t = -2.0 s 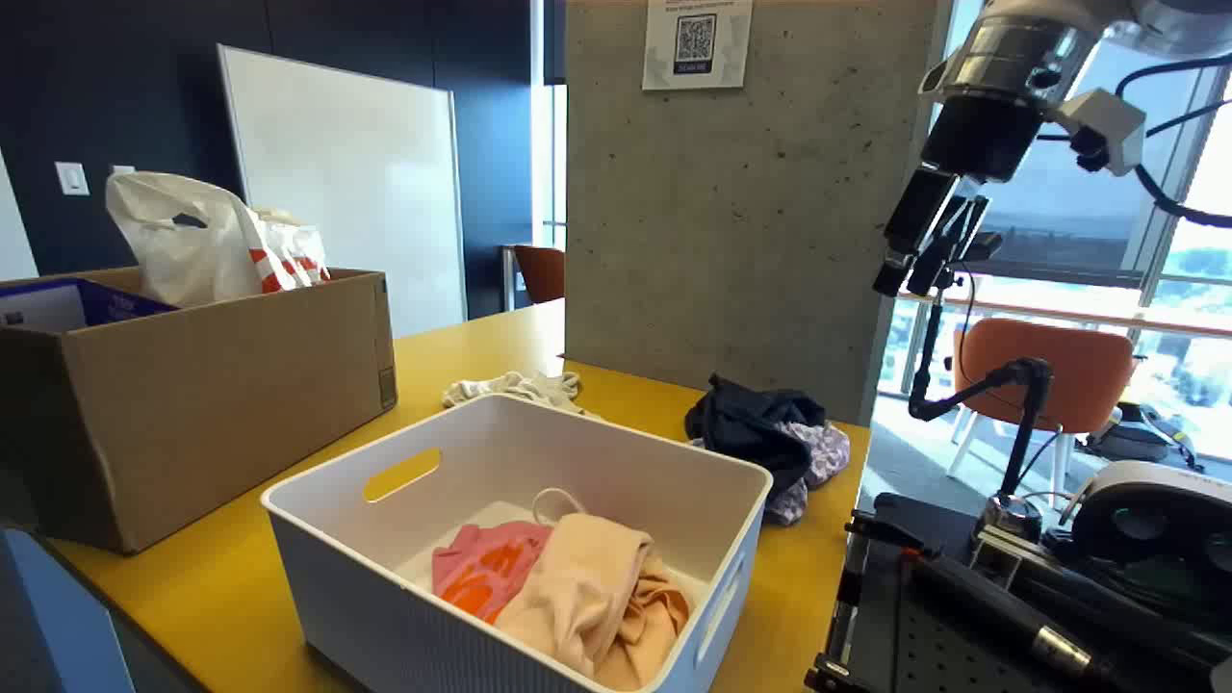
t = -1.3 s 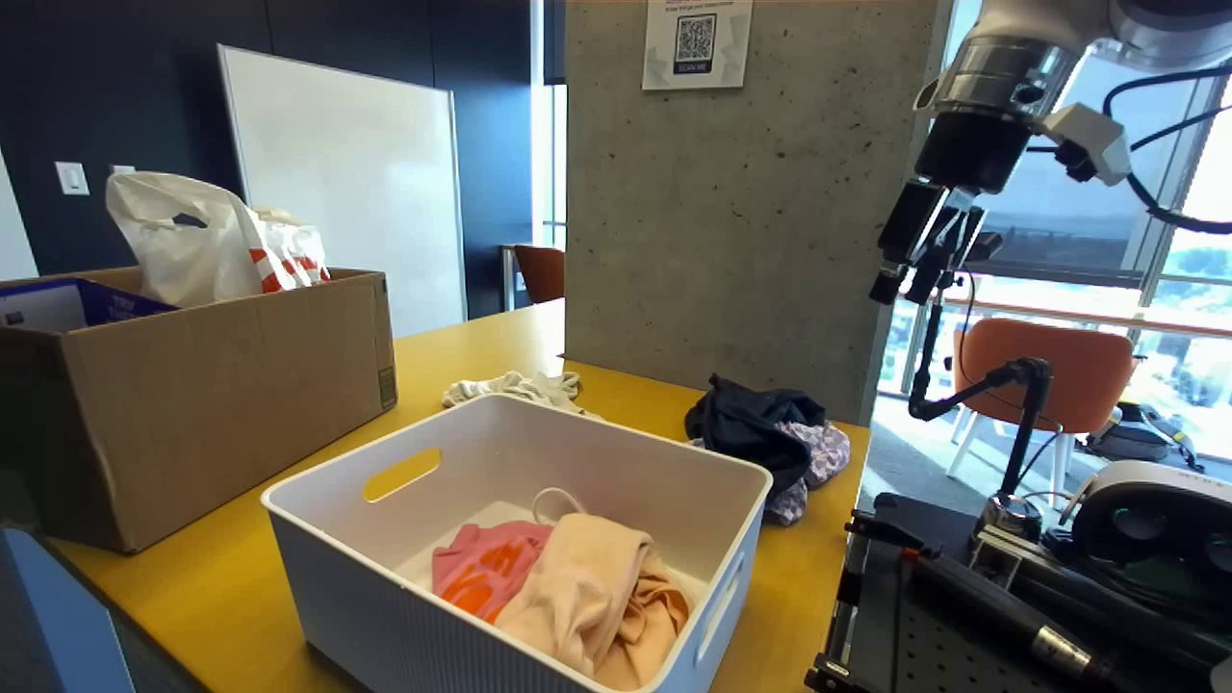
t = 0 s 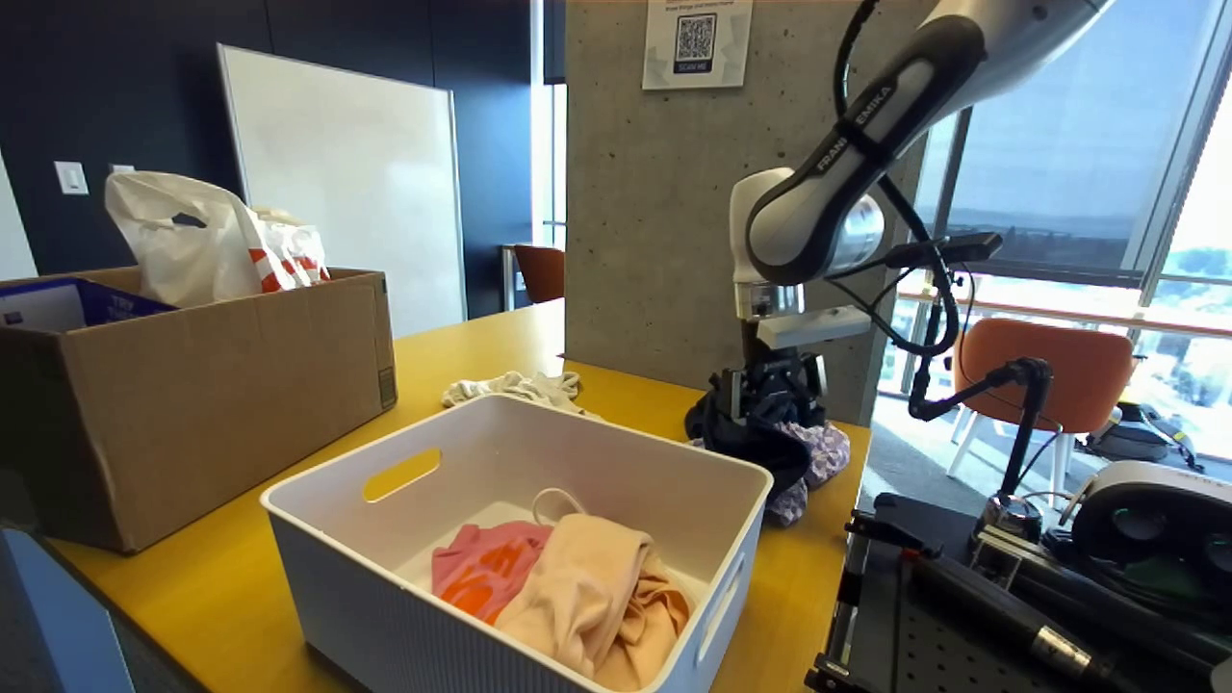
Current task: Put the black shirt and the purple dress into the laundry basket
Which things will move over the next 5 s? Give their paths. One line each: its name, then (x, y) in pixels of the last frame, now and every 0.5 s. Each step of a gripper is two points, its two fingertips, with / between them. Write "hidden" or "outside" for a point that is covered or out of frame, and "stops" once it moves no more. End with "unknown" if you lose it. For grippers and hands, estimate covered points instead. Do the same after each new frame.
black shirt: (753, 431) (753, 435) (754, 439) (755, 441) (751, 427) (729, 392) (680, 376) (607, 437) (545, 489) stops
gripper: (803, 427)/(751, 441) (786, 435)/(736, 454) (783, 456)/(758, 466) (776, 459)/(775, 460) (776, 416)/(775, 417) (725, 307)/(723, 307) (644, 223)/(643, 223) (546, 113)/(545, 114) outside (480, 58)/(429, 61) (630, 167)/(565, 179)

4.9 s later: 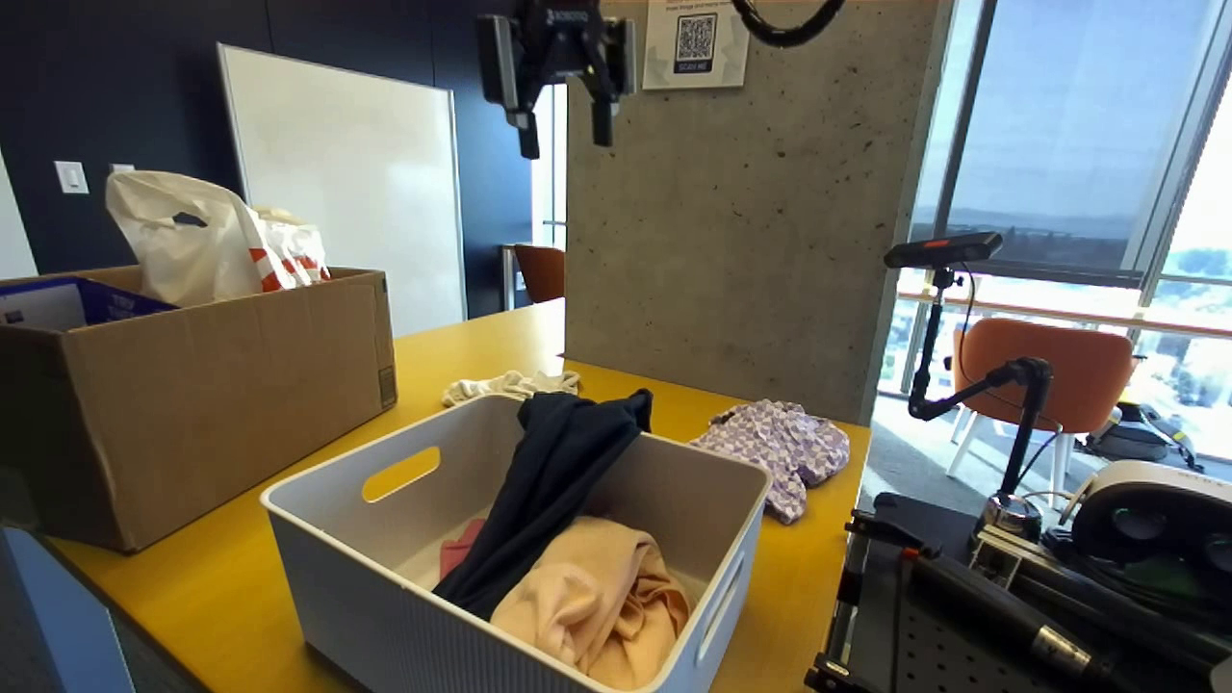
purple patterned dress: (778, 454) (778, 454) (778, 454) (778, 454) (778, 454) (778, 454) (778, 454) (776, 455) (771, 455) (767, 445) (758, 406)
gripper: (599, 144)/(534, 156) (664, 246)/(614, 257) (641, 369)/(593, 389) (649, 397)/(594, 412) (702, 396)/(646, 404) (779, 397)/(723, 401) (805, 450)/(748, 458) (797, 479)/(742, 490) (774, 491)/(733, 499) (756, 477)/(743, 479) (751, 383)/(743, 384)

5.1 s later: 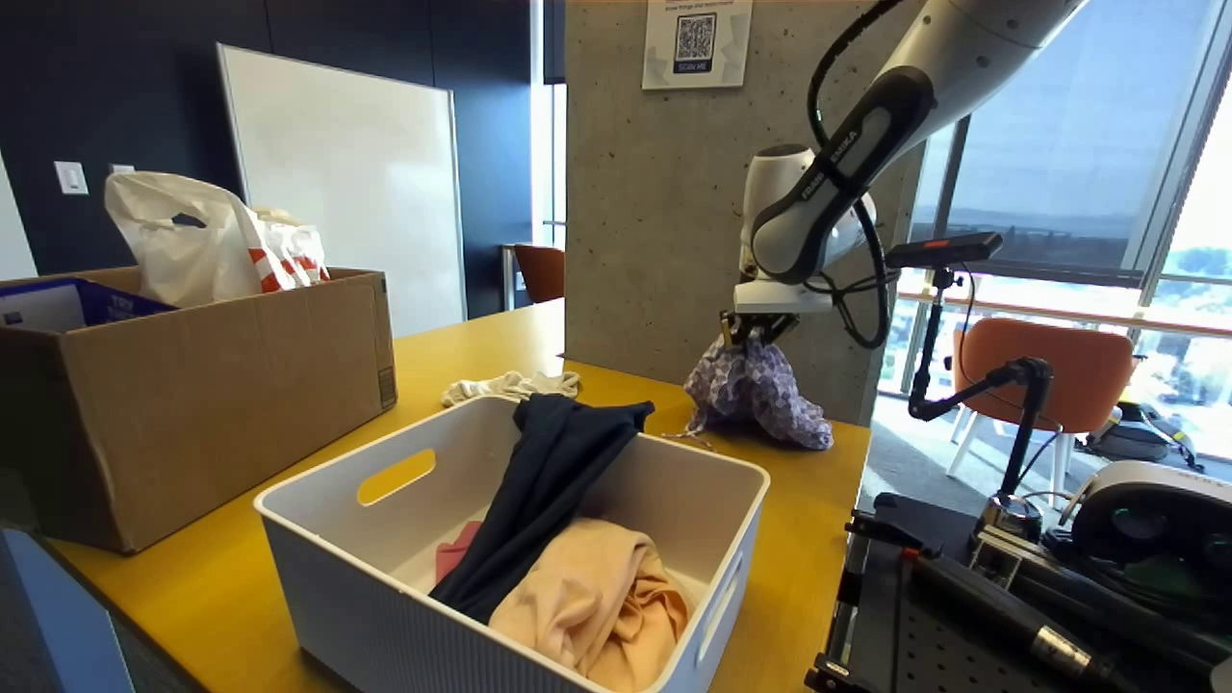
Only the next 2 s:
purple patterned dress: (755, 393) (722, 360) (612, 333) (553, 363) (537, 500)
gripper: (757, 360)/(749, 360) (721, 296)/(713, 297) (634, 246)/(625, 247) (600, 130)/(567, 114) (647, 118)/(613, 46)

